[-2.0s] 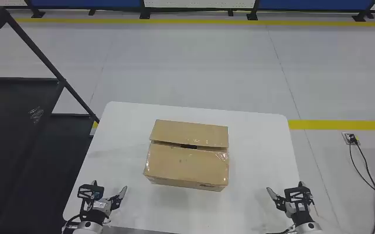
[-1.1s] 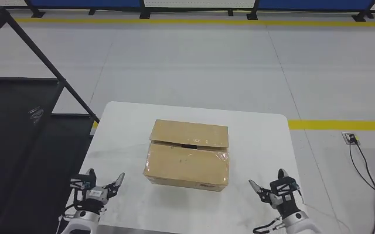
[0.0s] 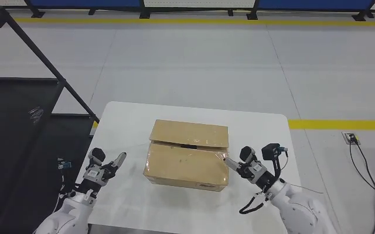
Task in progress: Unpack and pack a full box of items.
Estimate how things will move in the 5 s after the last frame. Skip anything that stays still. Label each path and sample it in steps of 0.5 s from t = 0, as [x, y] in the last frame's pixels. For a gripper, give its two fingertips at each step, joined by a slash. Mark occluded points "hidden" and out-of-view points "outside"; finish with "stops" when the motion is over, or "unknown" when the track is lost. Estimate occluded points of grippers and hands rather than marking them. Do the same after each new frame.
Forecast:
cardboard box: [187, 155] [187, 155] [187, 155] [186, 155] [185, 160] [185, 163] [185, 163] [185, 163] [185, 160] stops
robot's left gripper: [97, 150]/[126, 154] [106, 148]/[127, 153] [105, 148]/[125, 153] [113, 147]/[132, 156] [128, 169]/[146, 188] [131, 176]/[151, 195] stops
robot's right gripper: [224, 160]/[244, 149] [230, 155]/[232, 150] [235, 159]/[227, 151] [232, 194]/[221, 172] [218, 220]/[214, 192] [223, 152]/[216, 155] [223, 152]/[217, 159] [219, 135]/[216, 152] [218, 107]/[217, 125] [220, 93]/[221, 111] [217, 96]/[221, 114]

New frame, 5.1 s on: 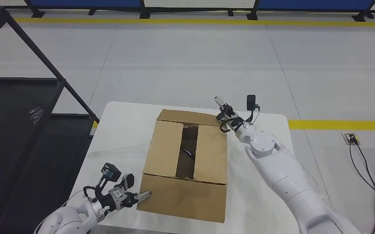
robot's left gripper: [131, 176]/[151, 194] [116, 167]/[137, 178] [113, 164]/[141, 168] [123, 161]/[150, 168] [123, 163]/[150, 171] [118, 164]/[142, 176] [128, 163]/[155, 182] [119, 155]/[146, 166] [102, 159]/[128, 164] [101, 167]/[126, 168] [94, 163]/[118, 165]
robot's right gripper: [216, 97]/[220, 115] [217, 93]/[218, 111] [208, 99]/[209, 114] [187, 123]/[192, 134] [172, 138]/[186, 147] [172, 125]/[176, 142] [154, 122]/[159, 137] [146, 126]/[147, 140] [160, 124]/[156, 134] [188, 127]/[176, 131] [192, 135]/[183, 135]

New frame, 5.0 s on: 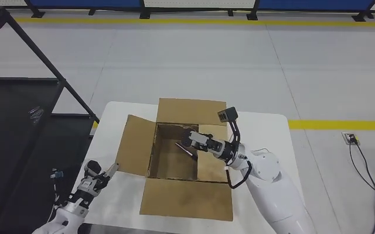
robot's left gripper: [94, 163]/[118, 165] [94, 157]/[118, 169] [144, 147]/[168, 164] [163, 145]/[187, 160] [185, 157]/[207, 165] [198, 157]/[215, 159] [209, 150]/[226, 156] [226, 146]/[246, 154] [240, 154]/[263, 161] [241, 153]/[264, 158] [219, 126]/[238, 132]
robot's right gripper: [192, 135]/[183, 135] [208, 146]/[197, 138] [249, 164]/[235, 149] [260, 166]/[246, 153] [269, 169]/[254, 152] [285, 170]/[268, 153] [290, 168]/[272, 151] [330, 174]/[306, 155] [351, 181]/[324, 163] [355, 181]/[327, 163] [300, 175]/[292, 144]

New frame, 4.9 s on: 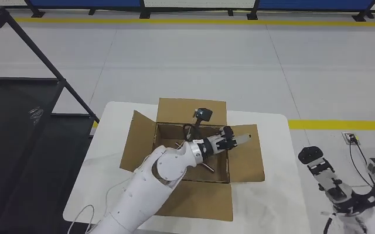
round metal coupling: hidden [203, 152] [203, 152] [203, 152] [203, 152] [202, 151] [208, 149] [236, 146] [281, 153] [279, 164] [279, 166]
robot's left gripper: [230, 131]/[251, 137] [143, 128]/[154, 133] [88, 137]/[94, 146] stops
robot's right gripper: [320, 176]/[305, 148] [213, 167]/[230, 135] [189, 162]/[211, 136] [186, 160]/[208, 136] [191, 164]/[212, 142] [194, 159]/[207, 146] [191, 151]/[201, 141] [233, 139]/[249, 131] [274, 153]/[289, 152] [272, 162]/[286, 161] [270, 160]/[304, 161]

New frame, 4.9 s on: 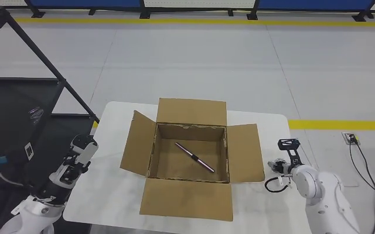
metal rod with black band: [195, 157] [195, 157] [195, 157] [195, 157] [195, 157] [193, 155] [194, 151] [249, 151] [277, 174] [269, 183] [268, 183]
robot's left gripper: [88, 137]/[94, 146] [88, 138]/[94, 146] [74, 146]/[77, 148] stops
robot's right gripper: [267, 164]/[297, 163] [246, 139]/[289, 128] [178, 158]/[200, 131] [186, 160]/[197, 148] [190, 161]/[196, 153] [192, 155]/[192, 155] [185, 149]/[185, 149] [246, 143]/[246, 143] [275, 176]/[276, 176] [265, 180]/[266, 180] [261, 182]/[268, 182]

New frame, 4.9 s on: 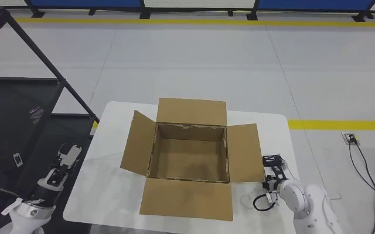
robot's right gripper: [264, 182]/[266, 182] [260, 177]/[276, 176] [264, 155]/[290, 154] [238, 157]/[260, 150] [227, 158]/[249, 149] [243, 161]/[270, 152] [245, 164]/[274, 154] [259, 182]/[289, 175] [262, 181]/[277, 178] [262, 182]/[272, 180] [265, 181]/[266, 181]

